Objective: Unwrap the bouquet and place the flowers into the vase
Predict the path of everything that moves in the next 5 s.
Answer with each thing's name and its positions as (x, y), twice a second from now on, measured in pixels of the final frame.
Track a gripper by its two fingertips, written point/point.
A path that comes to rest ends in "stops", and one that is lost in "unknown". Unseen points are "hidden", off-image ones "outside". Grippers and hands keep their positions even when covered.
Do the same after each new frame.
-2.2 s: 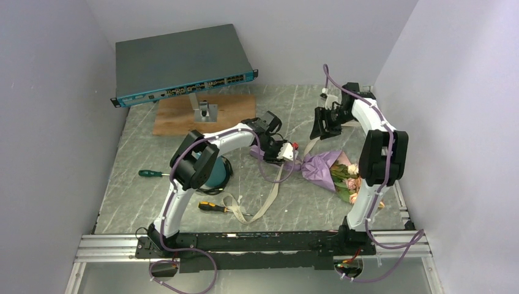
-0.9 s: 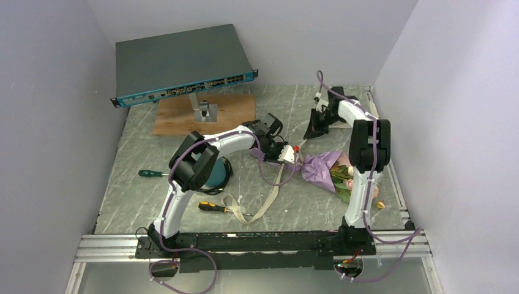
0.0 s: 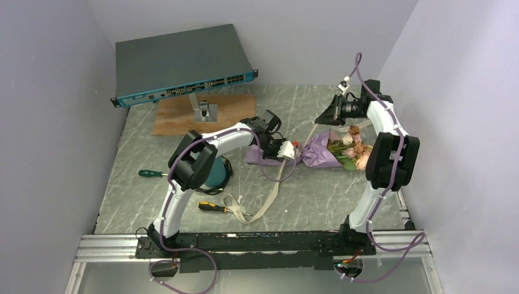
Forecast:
bouquet in purple wrapping paper: (319, 153) (317, 157) (315, 160) (314, 161) (314, 161) (313, 161) (311, 162) stops
cream ribbon: (279, 177) (279, 179) (279, 179) (281, 179) (282, 179) (284, 179) (285, 179) (286, 179) (287, 179) stops
robot's left gripper: (282, 161)/(282, 163) (281, 164)/(280, 165) (280, 161)/(277, 171) (293, 144)/(289, 160) (301, 155)/(299, 167) (303, 156)/(303, 156) (296, 159)/(296, 159) (296, 155)/(296, 155) (295, 142)/(298, 154) (288, 138)/(299, 144) (289, 151)/(300, 151)
robot's right gripper: (315, 121)/(315, 121) (313, 141)/(319, 144) (310, 161)/(316, 162) (310, 162)/(316, 164) (310, 162)/(315, 164) (310, 163)/(315, 165) (310, 165)/(315, 167) (311, 171)/(316, 172) stops

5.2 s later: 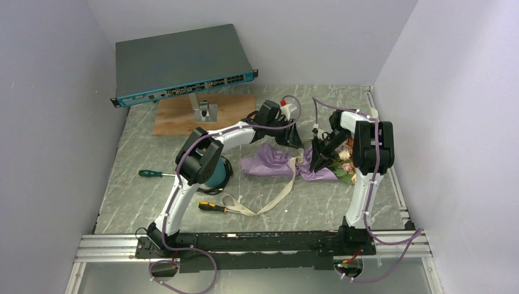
robot's left gripper: (299, 147)/(303, 147) (304, 136)/(310, 138) (290, 147)/(301, 147) (306, 147)/(306, 147) (311, 147)/(311, 147) (298, 136)/(298, 136) (299, 131)/(301, 132) (291, 138)/(297, 147) (292, 150)/(299, 161) (297, 160)/(297, 161) (295, 159)/(295, 159)

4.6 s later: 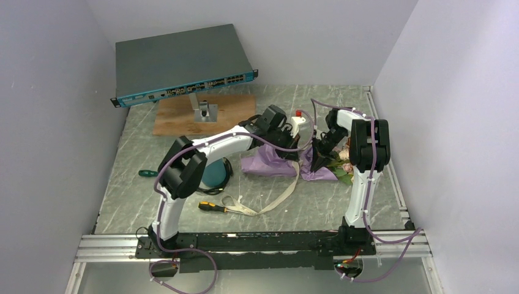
robot's left gripper: (299, 160)/(299, 160) (293, 163)/(293, 163) (288, 165)/(287, 176) (295, 131)/(293, 144) (293, 140)/(291, 151) (294, 145)/(294, 145) (290, 122)/(290, 122) (294, 128)/(294, 138) (298, 159)/(297, 164) (287, 179)/(280, 191) (298, 157)/(297, 160)

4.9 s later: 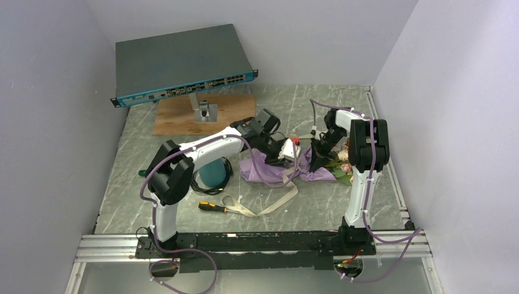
robot's left gripper: (291, 164)/(289, 169) (303, 164)/(302, 167) (299, 169)/(298, 171) (303, 165)/(303, 165) (302, 164)/(302, 164) (294, 161)/(294, 161) (303, 158)/(302, 162) (301, 164)/(297, 171) (300, 166)/(298, 170) (300, 167)/(300, 167) (301, 164)/(301, 164)

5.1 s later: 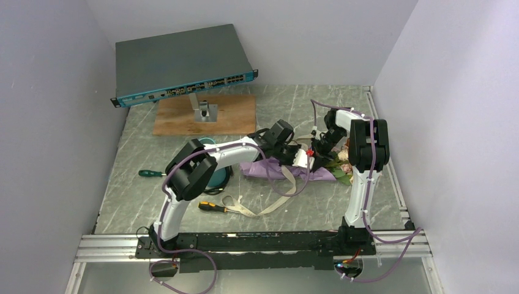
robot's left gripper: (302, 163)/(302, 163) (295, 131)/(295, 148) (281, 152)/(281, 167) (279, 156)/(280, 170) (278, 155)/(280, 169) (274, 156)/(276, 166) (273, 158)/(275, 163) (284, 145)/(285, 154) (291, 154)/(291, 158) (286, 160)/(286, 164) (286, 155)/(286, 158)
robot's right gripper: (310, 172)/(311, 172) (309, 169)/(311, 170) (305, 154)/(310, 154) (295, 151)/(298, 151) (293, 156)/(295, 156) (295, 156)/(295, 156) (300, 156)/(301, 156) (299, 159)/(299, 159) (294, 152)/(295, 152) (291, 157)/(291, 157) (292, 160)/(292, 160)

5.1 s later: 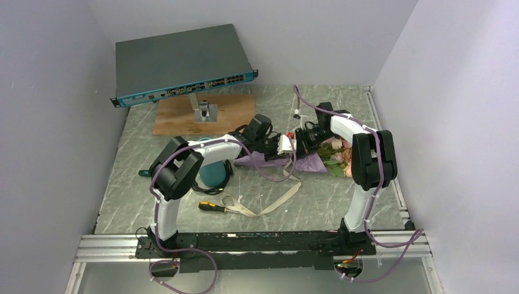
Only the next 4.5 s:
robot's right gripper: (292, 159)/(293, 159) (292, 155)/(294, 155) (292, 156)/(293, 156) (294, 158)/(294, 158) (293, 159)/(294, 159) (293, 158)/(294, 158) (297, 164)/(297, 164) (299, 165)/(299, 165) (301, 168)/(301, 168) (301, 169)/(301, 169)

